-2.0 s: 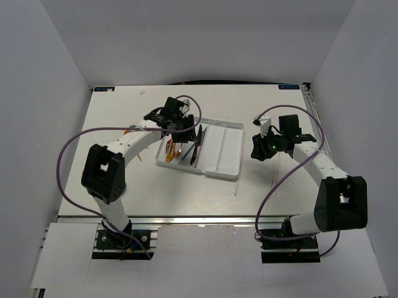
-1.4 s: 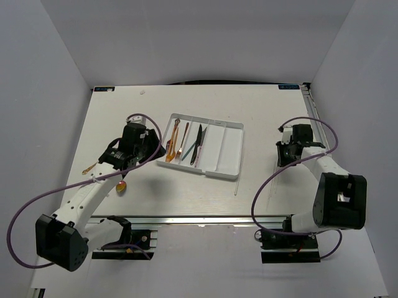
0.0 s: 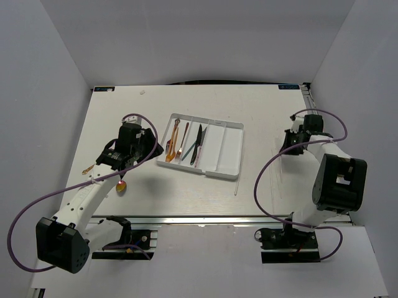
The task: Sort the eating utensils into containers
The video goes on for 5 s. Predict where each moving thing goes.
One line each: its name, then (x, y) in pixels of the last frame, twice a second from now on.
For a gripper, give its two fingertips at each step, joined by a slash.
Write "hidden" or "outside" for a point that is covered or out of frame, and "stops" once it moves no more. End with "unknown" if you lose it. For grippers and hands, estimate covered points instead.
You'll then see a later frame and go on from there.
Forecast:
white chopstick: (279, 160) (227, 135) (212, 135) (209, 147) stops
white chopstick: (239, 171) (239, 171) (239, 171) (239, 171) (239, 171) (239, 171) (239, 171) (239, 171) (243, 168) (231, 147) (218, 137)
robot's left gripper: (152, 153)/(162, 149) (153, 152)/(164, 148) (152, 154)/(162, 149) (158, 151)/(166, 148) (219, 164)/(223, 164) (235, 184)/(241, 186) (235, 187)/(242, 189) (237, 187)/(237, 187) (243, 190)/(243, 190) (233, 160)/(233, 160) (206, 151)/(206, 151)
robot's right gripper: (280, 153)/(280, 153) (224, 133)/(224, 133) (212, 134)/(212, 134) (213, 138)/(218, 140) (252, 121)/(256, 119) (274, 140)/(279, 137) (273, 144)/(278, 142) (272, 146)/(278, 143) (273, 146)/(278, 143) (276, 137)/(281, 134) (267, 148)/(272, 144)

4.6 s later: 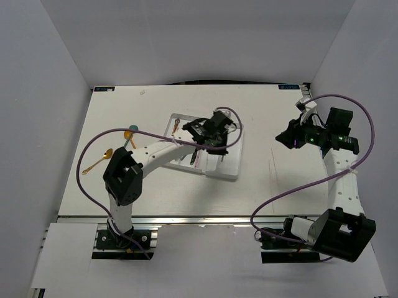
white chopstick: (225, 138) (216, 137) (210, 140) (211, 145) (211, 149) stops
white chopstick: (276, 173) (276, 173) (276, 173) (276, 173) (276, 173) (276, 173) (277, 171) (273, 162) (251, 141) (221, 138) (213, 138)
robot's left gripper: (223, 153)/(224, 153) (206, 151)/(206, 151) (206, 154)/(208, 154) (202, 159)/(209, 159) (197, 154)/(210, 154) (193, 149)/(209, 149) (191, 149)/(207, 149) (189, 150)/(205, 150) (185, 153)/(201, 152) (182, 154)/(198, 151) (179, 157)/(195, 152)
robot's right gripper: (276, 137)/(281, 134) (266, 151)/(271, 148) (268, 161)/(273, 158) (270, 164)/(276, 161) (277, 166)/(282, 164) (275, 169)/(280, 168) (277, 168)/(278, 168) (275, 157)/(275, 157) (251, 138)/(251, 138) (217, 136)/(217, 136) (212, 133)/(212, 133)

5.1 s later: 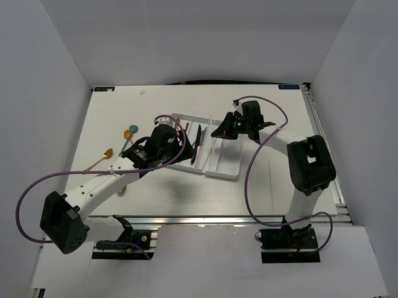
white chopstick: (212, 138) (212, 144) stops
white chopstick: (271, 186) (271, 186) (271, 186) (271, 186) (271, 186) (271, 186) (272, 183) (263, 161) (227, 154) (211, 148) (206, 143)
robot's left gripper: (179, 157)/(195, 152) (179, 158)/(195, 153) (186, 159)/(201, 155) (213, 166)/(226, 165) (209, 163)/(223, 164) (200, 162)/(215, 163) (196, 161)/(211, 162) (188, 156)/(203, 156) (180, 155)/(197, 154) (172, 160)/(189, 157) (169, 160)/(186, 156)
robot's right gripper: (212, 135)/(212, 135) (215, 135)/(217, 136) (215, 136)/(218, 136) (243, 141)/(247, 138) (266, 168)/(276, 164) (270, 173)/(277, 171) (272, 171)/(272, 171) (260, 150)/(260, 150) (226, 134)/(226, 134) (206, 131)/(206, 131) (205, 129)/(205, 129)

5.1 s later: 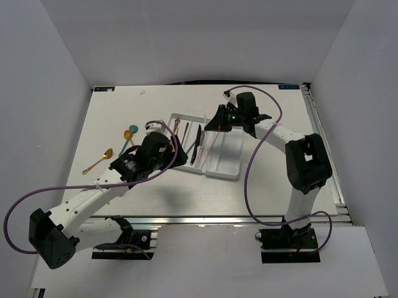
white chopstick: (206, 143) (212, 143) (213, 146) (216, 148) stops
silver-handled spoon with gold bowl: (121, 174) (121, 174) (121, 174) (121, 174) (121, 174) (121, 172) (121, 172) (121, 172) (127, 170) (138, 165) (173, 154)
robot's left gripper: (169, 160)/(186, 156) (165, 161)/(183, 157) (143, 161)/(159, 154) (124, 169)/(138, 161) (120, 172)/(129, 167) (119, 170)/(127, 167) (118, 169)/(126, 166) (119, 171)/(126, 168) (126, 169)/(126, 169) (136, 162)/(136, 162) (171, 150)/(171, 150)
robot's right gripper: (206, 128)/(206, 128) (212, 130)/(212, 130) (214, 131)/(216, 132) (220, 120)/(222, 118) (226, 127)/(227, 124) (231, 129)/(232, 126) (231, 130)/(233, 127) (232, 130)/(234, 127) (235, 129)/(237, 127) stops

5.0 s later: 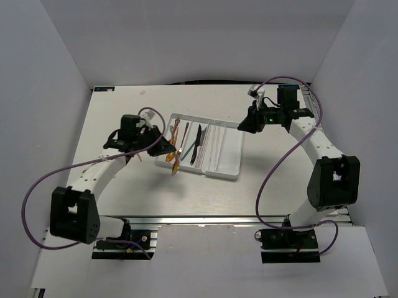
silver-handled spoon with gold bowl: (175, 153) (217, 149) (229, 149) (229, 153) stops
orange plastic spoon: (132, 145) (132, 145) (132, 145) (132, 145) (132, 145) (132, 145) (133, 145) (135, 145) (141, 146) (144, 135) (148, 128)
teal plastic spoon: hidden (128, 140) (128, 140) (128, 140) (128, 140) (128, 140) (127, 141) (127, 141) (132, 142) (135, 132) (136, 131)
robot's left gripper: (176, 149)/(176, 149) (224, 143)/(224, 143) (230, 147)/(230, 147) (229, 147)/(231, 146) (165, 133)/(165, 132) (138, 151)/(142, 149) (133, 148)/(138, 145) (132, 145)/(134, 144) (140, 146)/(140, 146) (146, 133)/(146, 133) (149, 127)/(149, 127)
robot's right gripper: (238, 128)/(240, 125) (244, 123)/(246, 121) (247, 125)/(249, 123) (247, 126)/(249, 124) (247, 128)/(249, 125) stops

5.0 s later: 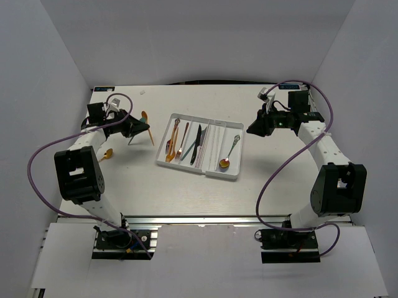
orange plastic spoon: (148, 127) (151, 122) (204, 132) (232, 148) (236, 153) stops
robot's left gripper: (149, 127)/(149, 127) (153, 122)/(153, 122) (206, 133)/(206, 133) (233, 149)/(233, 149) (227, 151)/(232, 149) (169, 135)/(176, 132) (138, 142)/(148, 140) (129, 136)/(138, 137) (126, 137)/(134, 138) (130, 139)/(131, 138) (140, 142)/(140, 142)
robot's right gripper: (247, 130)/(249, 128) (247, 129)/(249, 127) (248, 128)/(250, 125) (248, 128)/(251, 125) (248, 129)/(250, 126) (232, 130)/(234, 120) (214, 146)/(210, 132) (217, 153)/(213, 139) (218, 153)/(214, 139) (218, 153)/(214, 139) (214, 152)/(212, 141)

